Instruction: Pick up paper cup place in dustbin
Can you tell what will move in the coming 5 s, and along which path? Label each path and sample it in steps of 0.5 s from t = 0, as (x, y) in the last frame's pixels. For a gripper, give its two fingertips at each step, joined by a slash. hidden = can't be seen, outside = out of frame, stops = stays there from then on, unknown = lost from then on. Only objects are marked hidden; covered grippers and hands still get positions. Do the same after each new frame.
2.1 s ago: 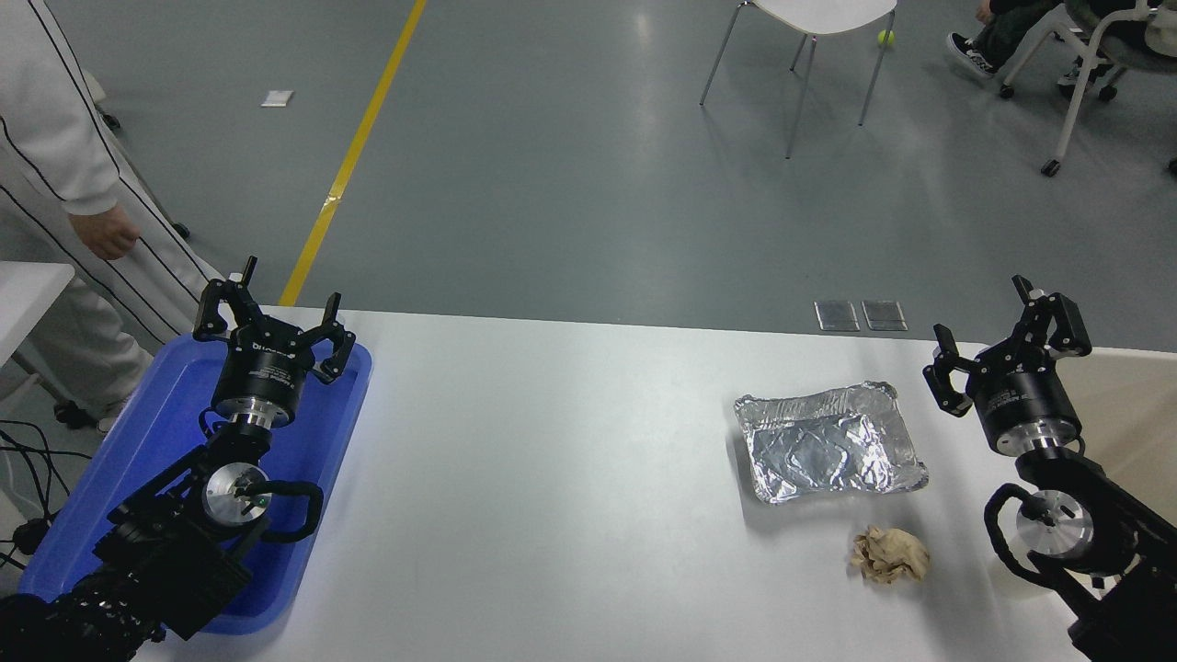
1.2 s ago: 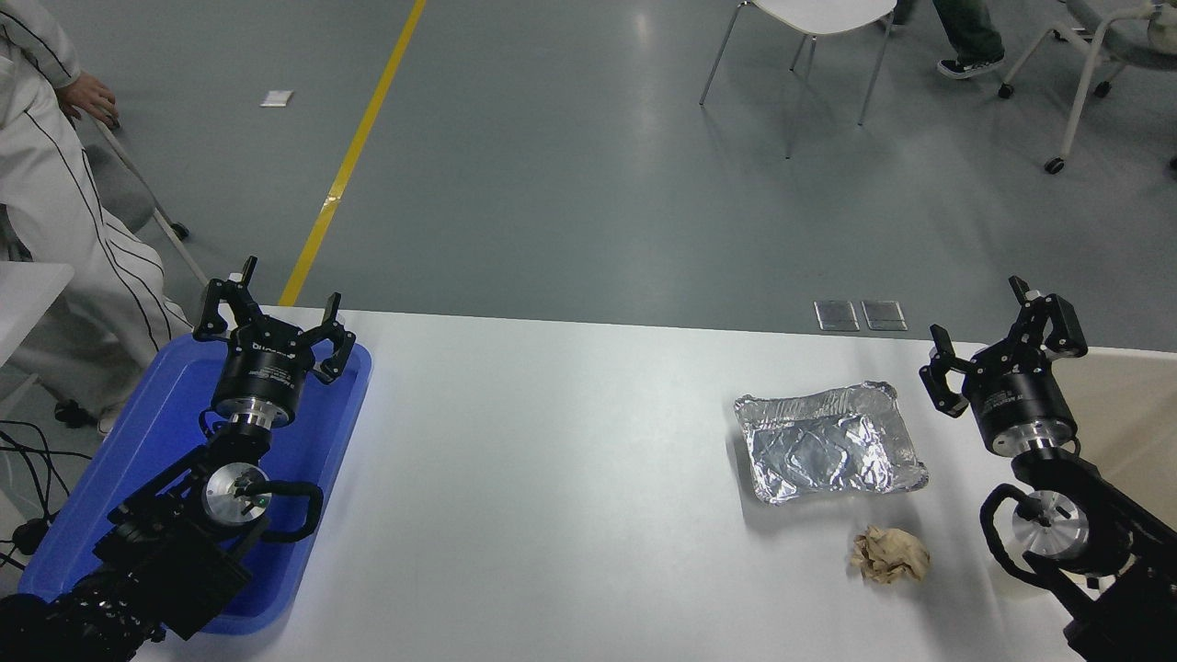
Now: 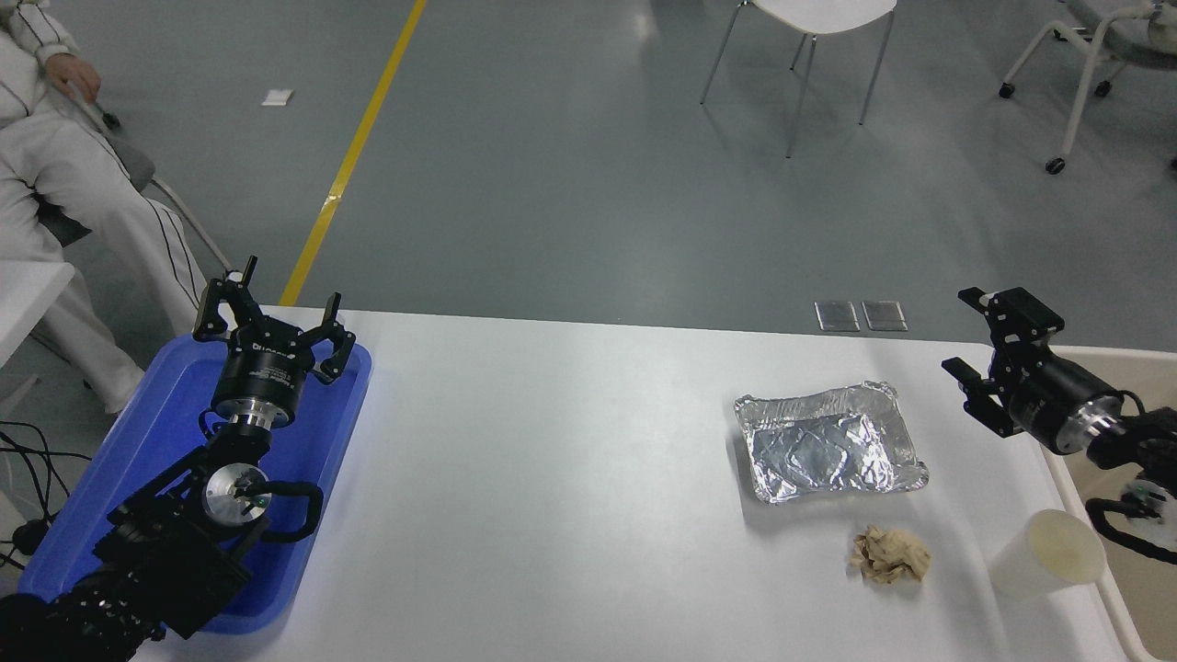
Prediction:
robot's right gripper: (953, 298)/(937, 362) (918, 327)/(953, 382) (937, 359)/(1009, 399) (993, 337)/(1093, 345) (1005, 300)/(1112, 294) (1062, 321)/(1175, 317) (1163, 422)/outside (1097, 489)/outside (1080, 537)/(1172, 557) (1048, 557)/(1125, 574) (1065, 571)/(1065, 571)

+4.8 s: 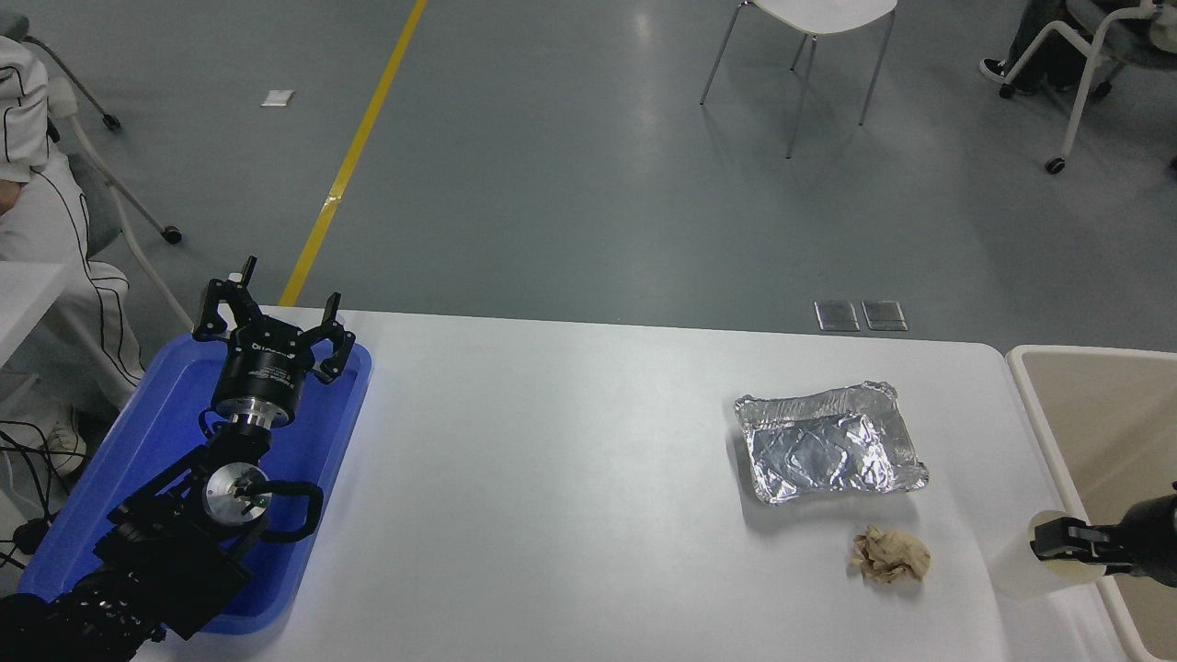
white paper cup: (1046, 555) (1031, 547) (1017, 524) (1014, 480) (1046, 433) (1069, 410) (1122, 395) hidden hidden hidden hidden
robot's right gripper: (1066, 569)/(1066, 569) (1060, 567)/(1060, 567) (1054, 541)/(1054, 541) (1051, 491)/(1051, 491) (1099, 443)/(1099, 443) (1124, 424)/(1124, 424) outside outside outside outside outside

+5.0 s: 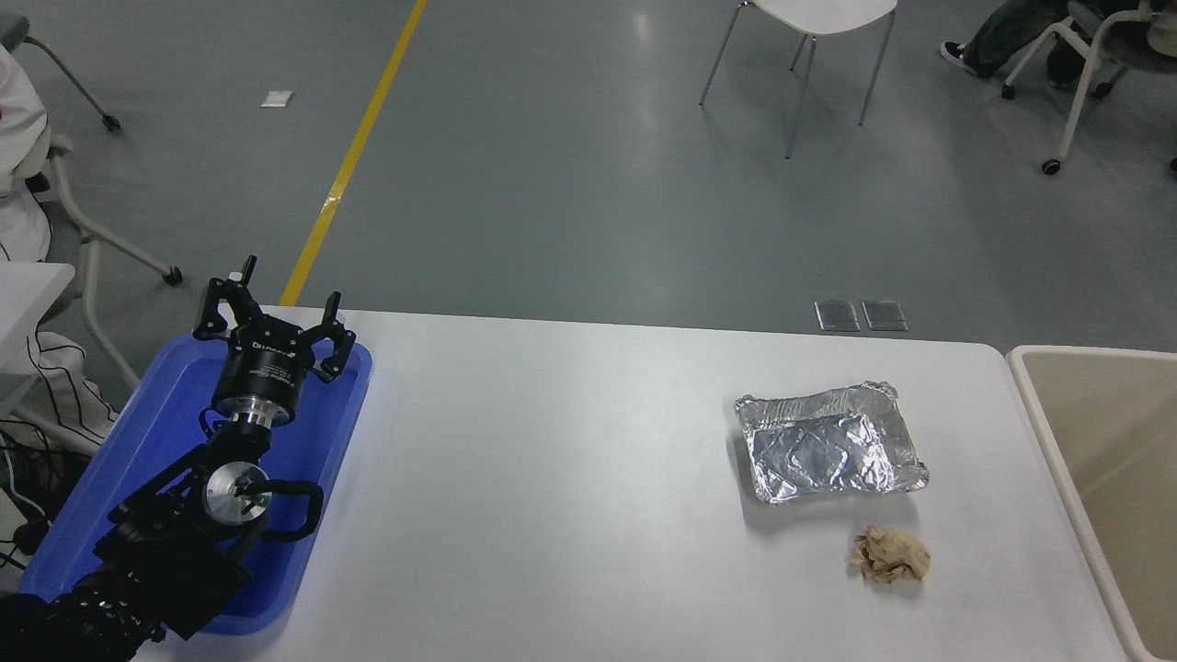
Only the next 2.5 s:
robot's right gripper: outside outside outside outside (1093, 421)/outside (1010, 398)/(1111, 404)

